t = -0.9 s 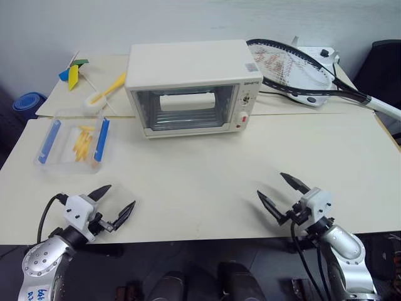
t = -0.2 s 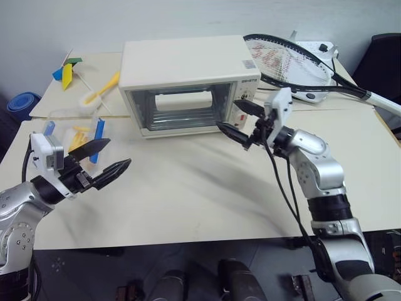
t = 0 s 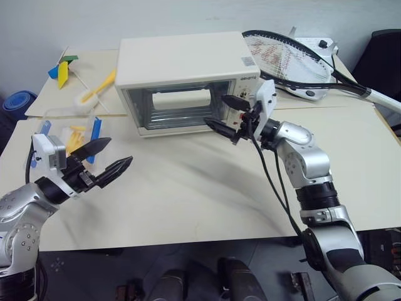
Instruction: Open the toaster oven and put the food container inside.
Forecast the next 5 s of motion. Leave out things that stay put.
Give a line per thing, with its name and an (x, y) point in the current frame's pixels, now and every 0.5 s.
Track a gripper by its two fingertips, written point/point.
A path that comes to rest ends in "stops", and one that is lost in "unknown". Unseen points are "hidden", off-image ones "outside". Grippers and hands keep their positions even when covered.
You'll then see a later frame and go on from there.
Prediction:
glass toaster oven door with white handle: (180, 105) (178, 120) (183, 140) (184, 153) (191, 155) (193, 156) (192, 156) stops
clear food container with blue clips and fries: (65, 142) (61, 143) (61, 144) (63, 144) (74, 140) (80, 139) (85, 140) (81, 136) (138, 145) (171, 147) (179, 145)
left gripper: (112, 138)/(133, 157) (102, 130)/(123, 145) (137, 129)/(139, 131) (144, 159)/(146, 161) (78, 180)/(95, 172) (37, 179)/(59, 164) (60, 160)/(69, 158) (61, 154)/(67, 152) (105, 148)/(107, 150) (138, 136)/(139, 139) (128, 131)/(133, 136)
right gripper: (221, 97)/(204, 119) (207, 126)/(194, 155) (211, 149)/(201, 179) (255, 158)/(241, 186) (253, 146)/(240, 176) (243, 137)/(232, 171) (242, 139)/(231, 172) (242, 142)/(230, 175) (249, 153)/(237, 183) (252, 158)/(239, 188) (238, 168)/(228, 190)

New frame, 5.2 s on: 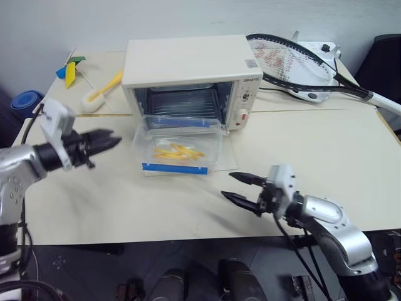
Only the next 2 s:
glass toaster oven door with white handle: (190, 154) (191, 155) (187, 155) (183, 154) (180, 150)
clear food container with blue clips and fries: (179, 145) (184, 127) (182, 109) (177, 106) (175, 108)
left gripper: (114, 132)/(122, 139) (140, 143)/(143, 146) (151, 127)/(153, 129) (139, 128)/(143, 139) (119, 138)/(127, 165)
right gripper: (229, 174)/(221, 191) (210, 156)/(207, 162) (203, 131)/(203, 133) (209, 133)/(208, 135) (215, 149)/(215, 151)

